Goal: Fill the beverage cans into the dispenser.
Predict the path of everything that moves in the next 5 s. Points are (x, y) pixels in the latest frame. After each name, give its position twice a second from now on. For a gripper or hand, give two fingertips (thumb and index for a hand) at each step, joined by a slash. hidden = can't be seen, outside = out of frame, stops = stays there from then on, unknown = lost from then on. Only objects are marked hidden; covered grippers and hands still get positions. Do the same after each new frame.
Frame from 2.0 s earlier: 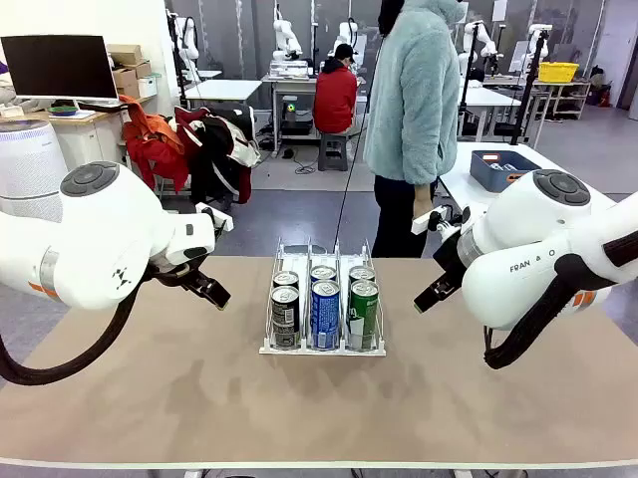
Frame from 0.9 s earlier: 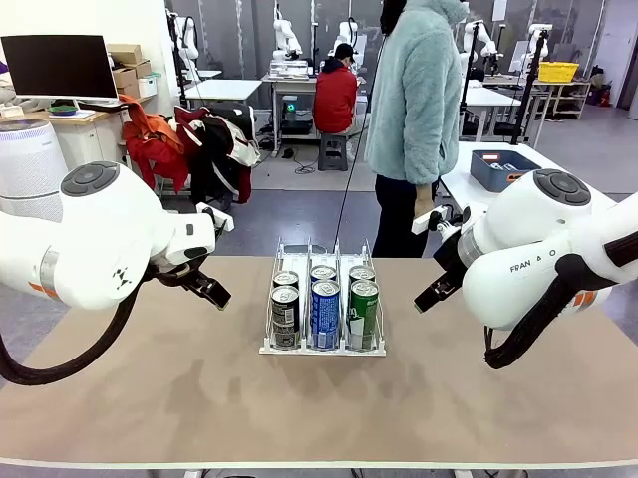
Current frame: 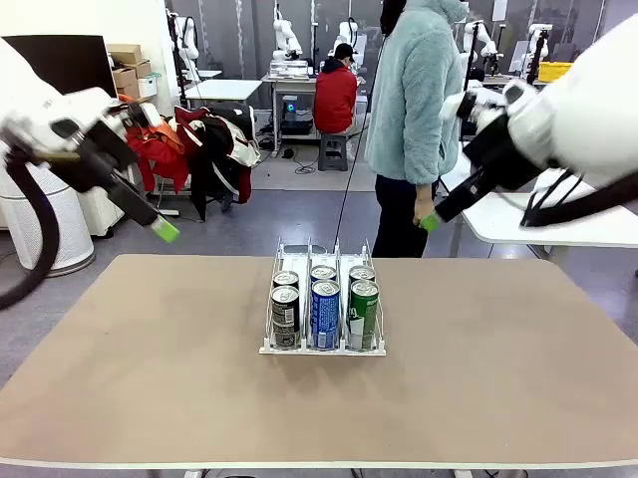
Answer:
robot's left gripper: (172, 237)/(163, 222) (149, 196)/(137, 173) (155, 190)/(143, 171) (173, 126)/(162, 121) (178, 115)/(166, 109) (177, 116)/(165, 110) (154, 83)/(142, 77) (150, 77)/(139, 72) (151, 74)/(140, 69) (153, 60)/(143, 53) (153, 59)/(143, 52)
robot's right gripper: (449, 208)/(424, 226) (500, 153)/(476, 162) (490, 156)/(466, 167) (500, 85)/(476, 92) (500, 62)/(474, 70) (499, 63)/(474, 71) (572, 29)/(547, 32) (616, 28)/(596, 22) (619, 22)/(599, 16) stops

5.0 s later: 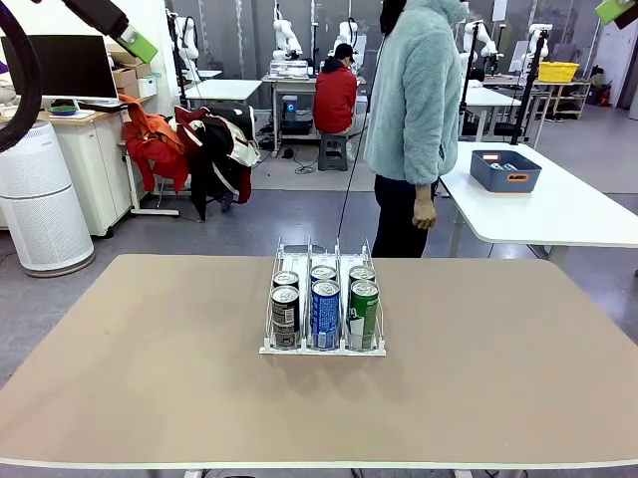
blue plastic bin with orange handles: (505, 171) (505, 171) (505, 171) (505, 171) (505, 171) (500, 163) (493, 152) (475, 161) (423, 170) (353, 181) (332, 185)
hand on the left: (434, 223)/(429, 227) (434, 223)/(429, 227) (435, 223)/(429, 227) (472, 200)/(468, 206) (509, 176)/(507, 185) (505, 162)/(502, 174) (491, 151)/(487, 164) (454, 160)/(452, 176) (376, 160)/(376, 178) (296, 158)/(291, 179) (274, 167)/(267, 183)
hand on the right: outside outside outside outside outside outside (491, 134)/(495, 130) (483, 143)/(490, 139) (452, 151)/(464, 149) (404, 163)/(417, 180) (384, 171)/(398, 183)
robot's right gripper: (619, 21)/(601, 16) (623, 22)/(612, 25) stops

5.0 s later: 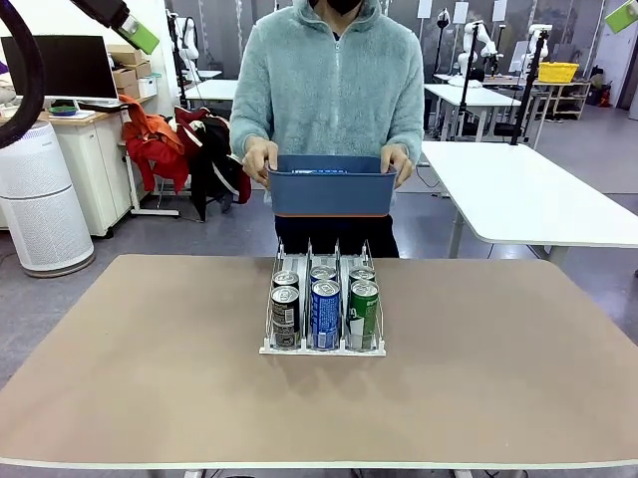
blue plastic bin with orange handles: (332, 185) (334, 187) (342, 183) (342, 178) (342, 173) (342, 168) stops
blue and white soda can: hidden hidden hidden hidden hidden hidden hidden (214, 99) (214, 105) (214, 111) (215, 113)
hand on the left: (274, 167)/(267, 183) (275, 167)/(268, 186) (283, 159)/(277, 179) (302, 154)/(296, 170) (321, 149)/(314, 161) (316, 137)/(302, 148) (272, 115)/(244, 129) (237, 98)/(197, 115) (237, 105)/(194, 120) (237, 111)/(193, 125) (239, 112)/(193, 125)
hand on the right: (384, 171)/(398, 183) (387, 168)/(401, 185) (389, 159)/(406, 159) (390, 154)/(405, 167) (391, 148)/(405, 175) (391, 143)/(405, 178) (390, 141)/(404, 176) (390, 139)/(404, 175) (389, 140)/(403, 177) (390, 142)/(403, 179) (393, 143)/(406, 181)
robot's left gripper: (155, 49)/(145, 44) (155, 49)/(145, 44) (155, 49)/(145, 44) (155, 49)/(145, 44) (155, 49)/(145, 44) (155, 49)/(145, 44) (155, 49)/(145, 44) (155, 49)/(145, 44) (155, 49)/(145, 44) (155, 49)/(145, 44) (161, 69)/(147, 56)

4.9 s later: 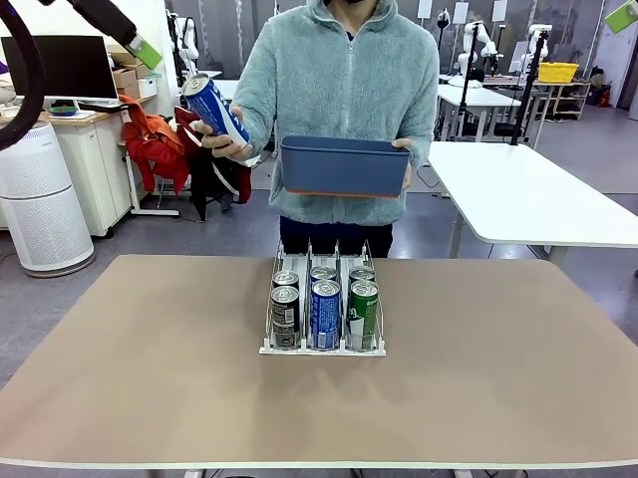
blue and white soda can: (216, 113) (211, 113) (208, 113) (205, 113) stops
hand on the left: (239, 112)/(193, 125) (236, 115)/(192, 125) (233, 113)/(190, 125) (229, 111)/(187, 125) (225, 110)/(184, 125) stops
robot's left gripper: (157, 63)/(143, 52) (177, 82)/(161, 66) (189, 90)/(174, 74) (199, 102)/(182, 85) (204, 106)/(187, 90) (202, 106)/(198, 102) (200, 107)/(197, 104) (202, 109)/(192, 99) stops

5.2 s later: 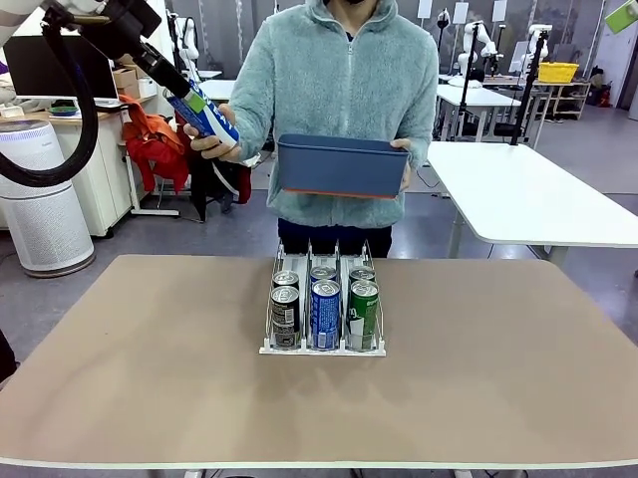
blue and white soda can: (202, 116) (202, 116) (202, 116) (212, 139) (222, 161) (236, 185) (272, 215) (307, 245) (329, 267) (331, 278) (331, 289)
hand on the left: (224, 108)/(186, 128) (239, 96)/(191, 134) (267, 128)/(282, 174) (271, 129)/(281, 172) (274, 130)/(280, 170) (277, 130)/(279, 168) outside outside outside outside outside
hand on the right: (391, 143)/(404, 181) (386, 141)/(400, 179) (388, 138)/(403, 176) (391, 138)/(403, 175) (393, 137)/(403, 173) (396, 136)/(403, 172) (397, 136)/(404, 172) stops
robot's left gripper: (202, 109)/(193, 99) (203, 109)/(193, 99) (203, 109)/(193, 99) (204, 116)/(193, 106) (230, 153)/(217, 141) (236, 173)/(224, 160) (246, 178)/(233, 166) (306, 220)/(290, 207) (340, 265)/(325, 252) (342, 272)/(327, 259) (342, 281)/(326, 266)

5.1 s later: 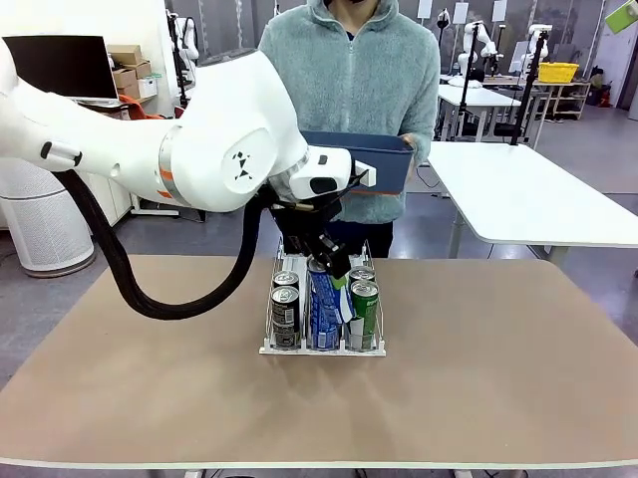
blue and white soda can: (331, 291) (327, 306) (325, 314) (324, 315) (322, 311) (319, 304) (319, 308) (321, 315) stops
blue soda can: (325, 315) (325, 315) hidden hidden hidden (325, 299) stops
robot's left gripper: (342, 284)/(325, 269) (340, 303)/(322, 287) (339, 308)/(321, 292) (338, 309)/(320, 294) (335, 307)/(317, 294) (329, 297)/(312, 285) (329, 303)/(312, 292) (332, 310)/(316, 299) (333, 311)/(313, 297) (336, 293)/(310, 276) (338, 291)/(309, 272)

